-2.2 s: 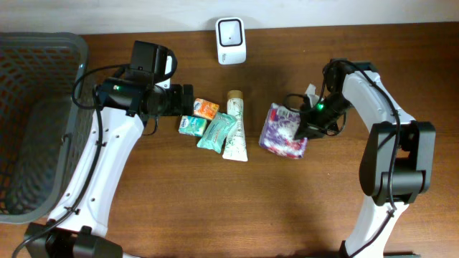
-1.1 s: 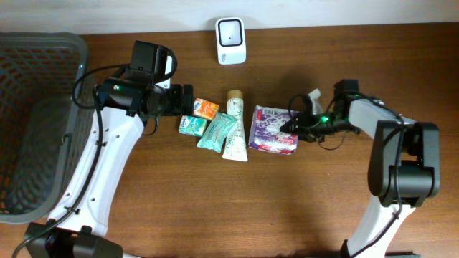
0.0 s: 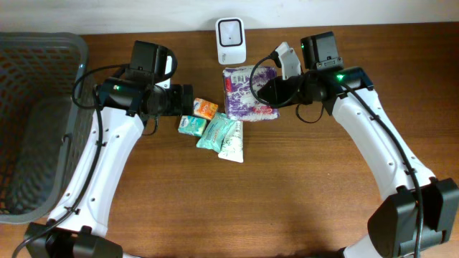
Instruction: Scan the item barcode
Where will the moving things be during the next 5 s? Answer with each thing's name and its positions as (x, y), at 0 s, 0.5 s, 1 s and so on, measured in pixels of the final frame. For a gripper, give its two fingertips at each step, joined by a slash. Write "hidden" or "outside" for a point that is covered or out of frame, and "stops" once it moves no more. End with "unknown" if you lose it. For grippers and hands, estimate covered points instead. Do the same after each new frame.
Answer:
purple and red packet: (251, 94) (322, 132) (295, 134) (269, 104) (249, 40) (275, 26) (349, 52) (429, 90) stops
white tube with gold cap: (234, 127) (234, 127) (234, 127) (234, 127) (234, 127) (234, 127) (234, 127) (234, 127) (237, 128) (290, 134) (286, 129)
right gripper: (257, 94)/(263, 100) (312, 131)/(331, 133) (281, 130)/(315, 130) (276, 102)/(295, 107) (255, 48)/(261, 55) (282, 34)/(287, 41) (324, 47)/(333, 59) (346, 63)/(362, 82) (256, 104)/(272, 107) (296, 113)/(309, 113) (285, 119)/(297, 119)

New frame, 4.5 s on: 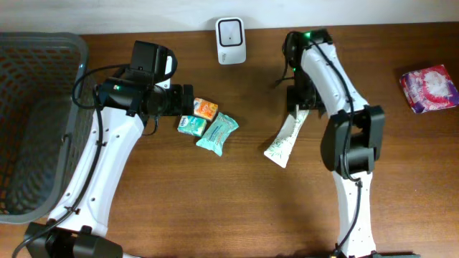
white tube with gold cap: (290, 134) (286, 129) (282, 124) (279, 122) (275, 120) (251, 93) (237, 77) (271, 100) (283, 119) (270, 105) (254, 80)
right gripper: (296, 113)/(309, 113) (285, 119)/(297, 119) (274, 125)/(285, 124) (274, 126)/(283, 126) (273, 127)/(281, 128) (252, 104)/(258, 107) (239, 90)/(244, 93) (270, 106)/(278, 107) (262, 124)/(287, 120) (261, 106)/(275, 105) (250, 84)/(257, 85)

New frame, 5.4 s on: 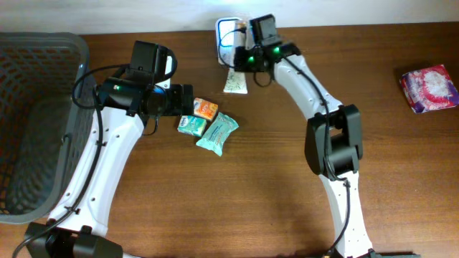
white tube with gold cap: (238, 58) (347, 73) (396, 101) stops
mint green wipes pouch: (217, 133) (217, 133) (217, 133) (252, 143) (276, 138) (274, 135) (270, 131) (269, 133) (268, 133) (260, 119) (281, 127)
right gripper: (235, 66)/(240, 69) (290, 72)/(304, 75) (242, 113)/(269, 112) (245, 141)/(258, 140) (252, 140)/(280, 133) (268, 132)/(288, 132) (288, 118)/(302, 130) (258, 136)/(290, 138) (242, 137)/(270, 133) (256, 118)/(265, 124) (285, 125)/(298, 139)

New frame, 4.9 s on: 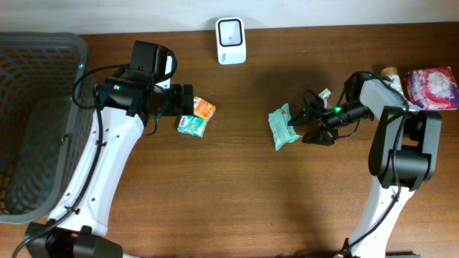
mint green wipes pouch: (283, 127) (271, 130) (233, 85) (271, 106) (279, 125) (254, 125) (249, 115) (242, 109) (235, 104) (230, 104) (283, 106)
right gripper: (288, 124)/(303, 141) (270, 129)/(276, 131) (234, 85)/(239, 88) (269, 105)/(275, 105) (274, 127)/(286, 125) (256, 123)/(281, 125) (249, 118)/(257, 120) (241, 101)/(256, 105) (233, 83)/(256, 90) (229, 89)/(239, 94) (270, 102)/(282, 102)

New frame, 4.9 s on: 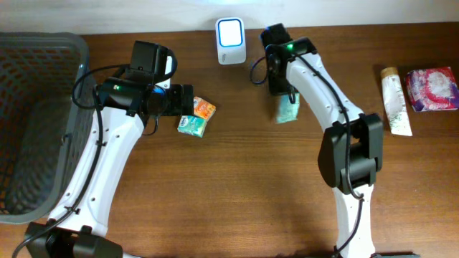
mint green wipes pouch: (288, 105) (265, 112) (271, 122) (271, 120) (272, 118) (272, 116) (249, 56) (234, 18) (234, 15) (269, 31) (374, 92)
right gripper: (282, 95)/(292, 95) (223, 128)/(244, 130) (246, 128)/(267, 131) (254, 123)/(270, 125) (262, 117)/(273, 119) (270, 112)/(277, 113) (245, 63)/(251, 64) (231, 30)/(237, 33) (235, 25)/(240, 28) (270, 36)/(276, 40) (363, 72)/(370, 80)

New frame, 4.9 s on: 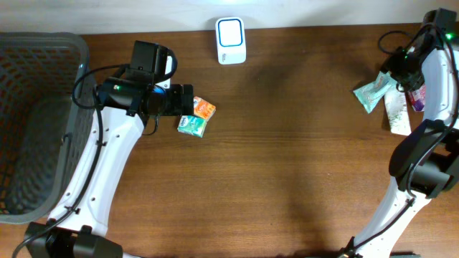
mint green wipes pouch: (376, 91) (369, 95) stops
small orange tissue pack: (203, 108) (203, 108) (203, 108) (240, 116) (265, 121) (272, 122) (287, 125) (293, 127) (266, 103) (245, 79) hidden
right gripper: (387, 72)/(394, 79) (266, 75)/(277, 82) (204, 95)/(214, 101) (243, 116)/(252, 121) (259, 121)/(276, 122) (257, 120)/(280, 120) (293, 120)/(307, 127) (302, 124)/(310, 131) (268, 105)/(274, 108) (242, 71)/(247, 75) (232, 44)/(237, 49)

